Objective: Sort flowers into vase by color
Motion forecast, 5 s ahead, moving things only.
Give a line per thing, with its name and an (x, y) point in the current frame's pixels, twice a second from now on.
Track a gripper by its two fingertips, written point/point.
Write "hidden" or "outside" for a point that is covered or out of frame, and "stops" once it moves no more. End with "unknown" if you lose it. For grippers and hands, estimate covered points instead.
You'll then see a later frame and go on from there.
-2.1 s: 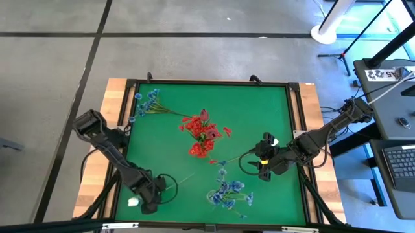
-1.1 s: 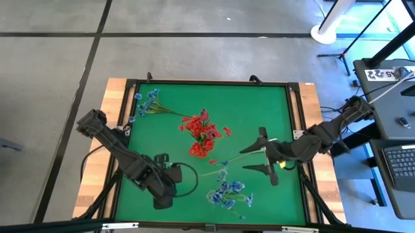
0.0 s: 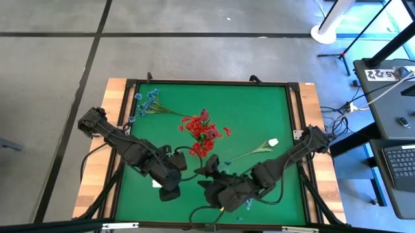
white tulip: (189, 171) (196, 170) (199, 173) (200, 173) (194, 173) (205, 163) (215, 160) (221, 162) (220, 167) (216, 164) (212, 159)
robot's left gripper: (178, 176)/(178, 177) (183, 182)/(183, 182) (182, 180)/(182, 180) (183, 174)/(183, 179) (178, 164)/(177, 173) (162, 165)/(163, 174) (179, 167)/(181, 175) (217, 179)/(216, 186) (226, 163)/(224, 171) (227, 164)/(225, 173) (229, 157)/(227, 165)
robot's right gripper: (198, 181)/(196, 170) (198, 175)/(197, 167) (198, 172)/(198, 171) (201, 169)/(201, 169) (204, 168)/(204, 168) (225, 159)/(225, 159) (230, 160)/(230, 160) (236, 160)/(236, 160) (234, 162)/(234, 162) (232, 162)/(232, 161) (228, 161)/(228, 161)

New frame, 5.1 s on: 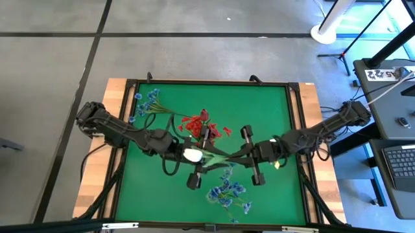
white tulip: (211, 158) (210, 158) (209, 157) (201, 162) (183, 173) (177, 184) (190, 190) (192, 186) (194, 188) (199, 186) (198, 190)
robot's left gripper: (229, 157)/(227, 165) (228, 158)/(227, 163) (227, 158)/(227, 159) (222, 164)/(222, 164) (194, 176)/(194, 176) (186, 192)/(186, 192) (200, 197)/(200, 197) (201, 197)/(201, 197) (202, 197)/(202, 197) (206, 191)/(205, 194) (195, 185)/(194, 196)
robot's right gripper: (226, 159)/(226, 159) (225, 160)/(225, 160) (225, 161)/(225, 160) (226, 163)/(223, 153) (239, 148)/(237, 135) (239, 149)/(239, 136) (238, 150)/(237, 137) (235, 153)/(235, 141) stops

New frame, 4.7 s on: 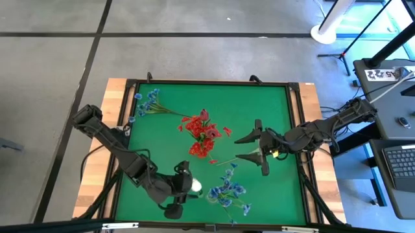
white tulip: (199, 189) (196, 190) (193, 201) stops
robot's left gripper: (201, 190)/(200, 196) (187, 177)/(188, 187) (177, 170)/(178, 180) (173, 139)/(177, 147) (169, 127)/(173, 133) (169, 121)/(173, 127) (176, 123)/(179, 128) (179, 119)/(182, 124) (179, 118)/(181, 123) (179, 118)/(181, 123) (179, 122)/(181, 127)
robot's right gripper: (236, 156)/(235, 143) (236, 156)/(235, 143) (237, 156)/(236, 144) (238, 156)/(237, 144) (246, 148)/(248, 138) (248, 151)/(251, 141) (247, 154)/(250, 144) (243, 146)/(246, 136) (236, 144)/(237, 135) (234, 143)/(234, 134) (234, 139)/(235, 130)

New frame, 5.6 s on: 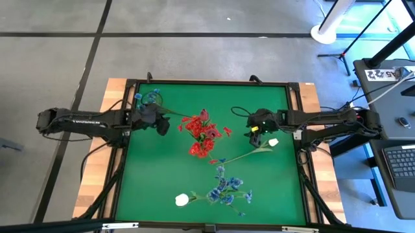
blue flower bunch: (154, 107) (154, 107) (154, 107) (154, 107) (154, 107) (154, 107) (155, 105) (157, 99) (161, 97) (165, 101) (164, 110)
robot's left gripper: (165, 115)/(170, 119) (161, 107)/(166, 110) (167, 105)/(173, 106) (161, 107)/(165, 112) (161, 105)/(164, 111) (167, 105)/(169, 111) (165, 109)/(166, 113) (164, 98)/(164, 98) (171, 80)/(171, 80) (174, 86)/(174, 86) (174, 96)/(174, 96)
robot's right gripper: (244, 135)/(246, 127) (239, 133)/(241, 125) (237, 130)/(239, 121) (238, 130)/(240, 122) (237, 130)/(239, 122) (237, 130)/(239, 121) (237, 130)/(239, 121) (235, 127)/(237, 118) (233, 104)/(235, 92) (224, 99)/(227, 86) (226, 102)/(229, 90)

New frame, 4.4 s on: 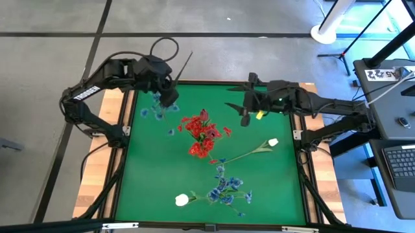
blue flower bunch: (165, 99) (165, 108) (165, 118) (167, 126) (169, 121) (171, 117) (175, 114) (178, 109) (182, 111) (182, 113) (179, 110)
robot's left gripper: (174, 85)/(174, 85) (174, 91)/(174, 91) (175, 103)/(175, 103) (178, 113)/(179, 113) (180, 106)/(180, 106) (184, 104)/(184, 104) (186, 101)/(186, 102) (189, 96)/(189, 96) (194, 100)/(194, 100) (194, 102)/(194, 102) (193, 99)/(194, 100)
robot's right gripper: (225, 102)/(227, 90) (226, 98)/(229, 86) (226, 109)/(227, 97) (213, 123)/(211, 111) (210, 107)/(210, 96) (217, 88)/(216, 78) (211, 85)/(210, 76) (206, 86)/(204, 78) (205, 87)/(203, 79) (205, 86)/(204, 81) (207, 81)/(207, 81)

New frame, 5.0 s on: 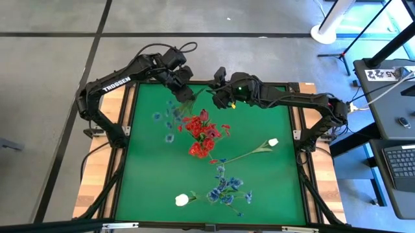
blue flower bunch: (179, 110) (182, 92) (209, 60) (236, 55) (236, 88) (227, 93) (225, 95) (221, 98) (217, 100) (200, 133) (188, 157)
robot's left gripper: (193, 99)/(194, 100) (188, 73)/(190, 77) (158, 66)/(160, 71) (176, 95)/(176, 100) (192, 116)/(191, 123) (212, 126)/(212, 134) (223, 111)/(225, 125) (225, 114)/(227, 124) (223, 117)/(223, 117) (206, 129)/(206, 129) (198, 195)/(198, 195)
robot's right gripper: (207, 81)/(207, 81) (212, 75)/(212, 75) (234, 59)/(234, 59) (246, 83)/(246, 83) (235, 116)/(235, 116) (223, 128)/(223, 128) (222, 129)/(222, 129) (221, 131)/(221, 130) (221, 132)/(221, 131) (248, 137)/(240, 124) (274, 120)/(270, 107)

